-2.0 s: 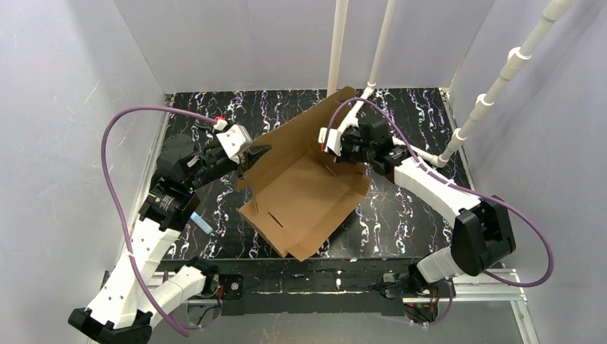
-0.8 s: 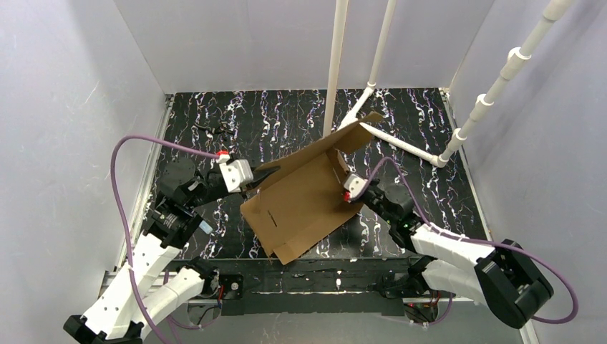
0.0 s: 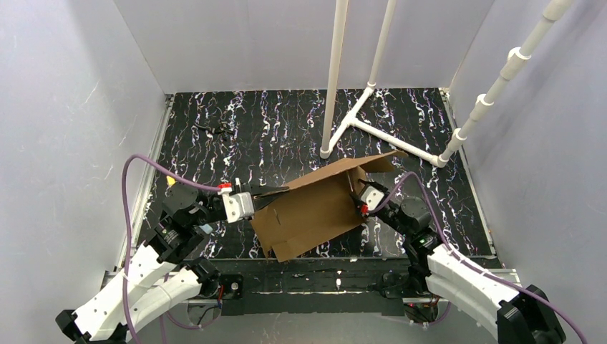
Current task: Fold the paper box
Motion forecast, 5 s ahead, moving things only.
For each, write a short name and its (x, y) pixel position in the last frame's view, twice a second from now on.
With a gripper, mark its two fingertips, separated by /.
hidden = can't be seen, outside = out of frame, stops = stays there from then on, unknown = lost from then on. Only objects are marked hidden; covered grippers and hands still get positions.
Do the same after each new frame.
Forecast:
brown cardboard box: (316, 205) (319, 211) (318, 212) (318, 198) (318, 186) (320, 188) (323, 193) (327, 196) (325, 199) (322, 202) (322, 220)
robot's left gripper: (291, 189)/(291, 190) (286, 190)/(287, 191) (287, 188)/(287, 189) (287, 175)/(288, 176) (293, 158)/(293, 159) (291, 173)/(291, 174) (302, 191)/(302, 192) (303, 199)/(303, 200) (302, 203)/(302, 205) (303, 209)/(303, 210) (299, 210)/(300, 212)
robot's right gripper: (350, 192)/(360, 179) (354, 194)/(368, 174) (363, 190)/(372, 179) (367, 168)/(367, 168) (362, 163)/(362, 163) (364, 171)/(364, 171) (365, 184)/(370, 179) (367, 185)/(369, 182) (363, 186)/(364, 185) (355, 206)/(360, 193) (363, 219)/(366, 199)

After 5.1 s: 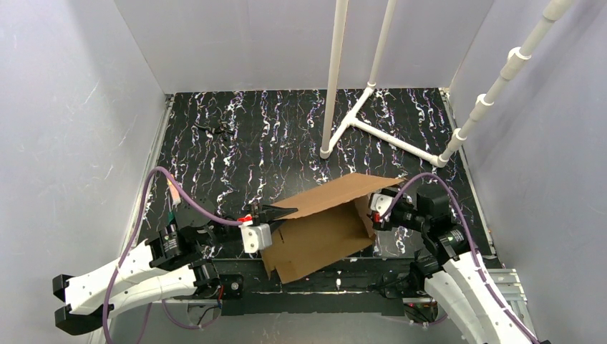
brown cardboard box: (322, 224) (318, 229) (303, 187) (300, 180) (298, 175) (305, 182) (308, 184) (308, 181) (309, 182) (307, 175) (306, 171)
robot's left gripper: (300, 211)/(300, 212) (298, 196)/(298, 197) (285, 161)/(285, 162) (287, 156)/(287, 157) (292, 151)/(292, 152) (283, 172)/(284, 173) (284, 175)/(284, 176) (286, 176)/(286, 177) (280, 180)/(280, 181) (279, 171)/(280, 172) (272, 166)/(272, 166)
robot's right gripper: (367, 213)/(372, 195) (362, 211)/(368, 196) (358, 191)/(368, 171) (354, 169)/(366, 159) (339, 164)/(349, 154) (346, 174)/(356, 159) (347, 172)/(357, 161) (357, 162)/(359, 161) (356, 166)/(356, 166) (346, 163)/(346, 163) (347, 158)/(347, 158)

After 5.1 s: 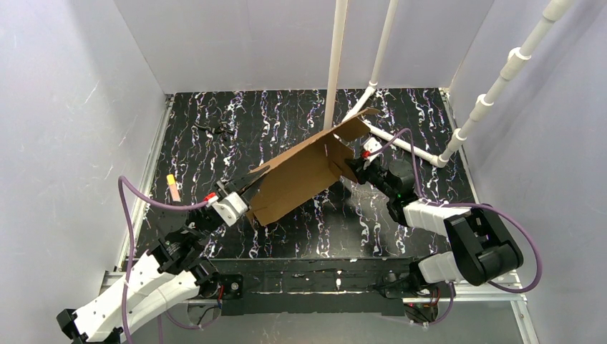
brown cardboard box: (305, 170) (301, 173) (297, 174) (289, 176) (287, 177) (290, 180) stops
robot's left gripper: (271, 165)/(272, 166) (275, 168)/(275, 169) (277, 175)/(277, 176) (272, 180)/(273, 181) (276, 185)/(276, 186) (279, 195)/(280, 196) (275, 205)/(275, 206) (276, 206)/(276, 207) (278, 204)/(278, 205) (278, 204)/(278, 205) (269, 196)/(273, 206)
robot's right gripper: (347, 158)/(347, 158) (342, 159)/(342, 159) (339, 161)/(340, 160) (334, 181)/(341, 170) (349, 182)/(357, 168) (339, 185)/(347, 172) (336, 184)/(345, 166) (328, 173)/(340, 157) (323, 173)/(333, 160) (324, 166)/(327, 163) (327, 161)/(328, 159)

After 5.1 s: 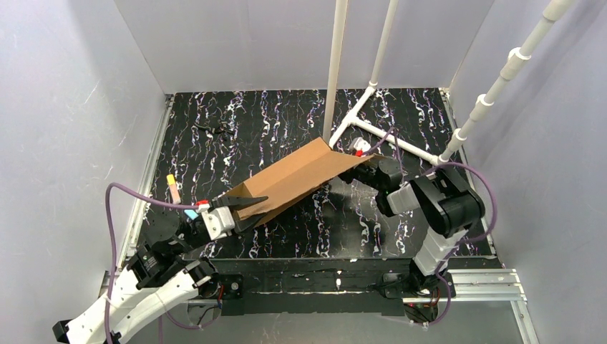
brown cardboard box: (293, 181) (296, 189) (306, 191) (310, 197) (315, 209) stops
robot's left gripper: (270, 197)/(273, 206) (249, 177)/(269, 209) (215, 175)/(244, 196) (220, 187)/(249, 201) (229, 195)/(256, 203) (235, 204)/(259, 209) (242, 211)/(264, 213) (246, 214)/(268, 215) (253, 218)/(273, 216) (258, 219)/(278, 215) (254, 219)/(273, 217)
robot's right gripper: (327, 161)/(328, 160) (336, 162)/(337, 161) (363, 193)/(364, 193) (370, 198)/(371, 197) (367, 204)/(373, 199) (367, 196)/(367, 196) (371, 192)/(374, 190) (373, 194)/(373, 194) (372, 193)/(374, 191) (367, 196)/(374, 190) (362, 192)/(370, 184)

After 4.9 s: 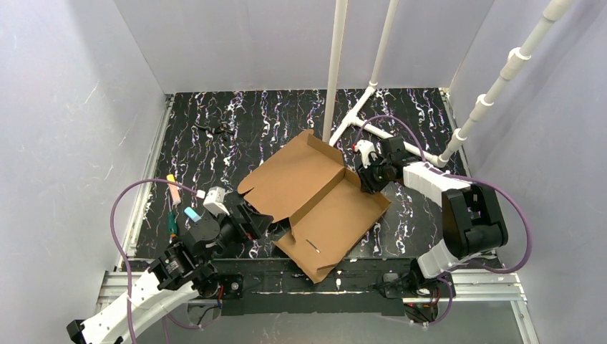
orange highlighter with yellow cap: (174, 188) (174, 188) (174, 188) (174, 188) (174, 188) hidden hidden hidden hidden (201, 177) (232, 164)
robot's left gripper: (252, 218)/(272, 215) (254, 218)/(275, 215) (241, 212)/(263, 212) (228, 198)/(256, 201) (222, 176)/(251, 172) (192, 170)/(218, 158) (181, 187)/(205, 171) (171, 195)/(180, 183) (173, 192)/(180, 182) (200, 182)/(203, 179) (237, 162)/(240, 160)
robot's right gripper: (362, 190)/(367, 185) (361, 191)/(367, 185) (369, 192)/(383, 176) (377, 183)/(393, 167) (374, 184)/(389, 168) (373, 185)/(388, 168) (371, 189)/(385, 172) (381, 194)/(394, 179) (380, 195)/(393, 180) (379, 193)/(392, 178) (379, 191)/(392, 174)

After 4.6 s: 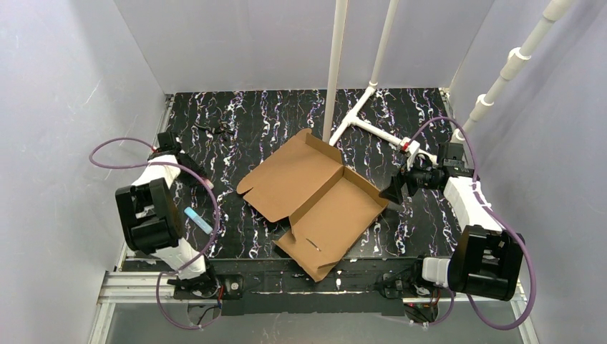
orange highlighter with yellow cap: (201, 177) (244, 159) (295, 187) (272, 187) (268, 192) (304, 207) (322, 214) (330, 218) stops
robot's left gripper: (201, 182)/(205, 178) (241, 162)/(245, 160) (299, 194)/(303, 195) (254, 176)/(258, 175) (272, 199)/(276, 199) (319, 206)/(327, 207) (277, 194)/(301, 197) (253, 236)/(272, 229) (265, 238)/(281, 225) (254, 218)/(267, 200) (253, 214)/(264, 196)
robot's right gripper: (379, 193)/(392, 178) (379, 191)/(392, 174) (379, 191)/(392, 175) (379, 191)/(392, 174) (379, 191)/(392, 174) (379, 191)/(392, 174) (379, 193)/(391, 175) (375, 200)/(385, 179) (359, 182)/(365, 174) (359, 177)/(359, 177) (353, 182)/(359, 175)

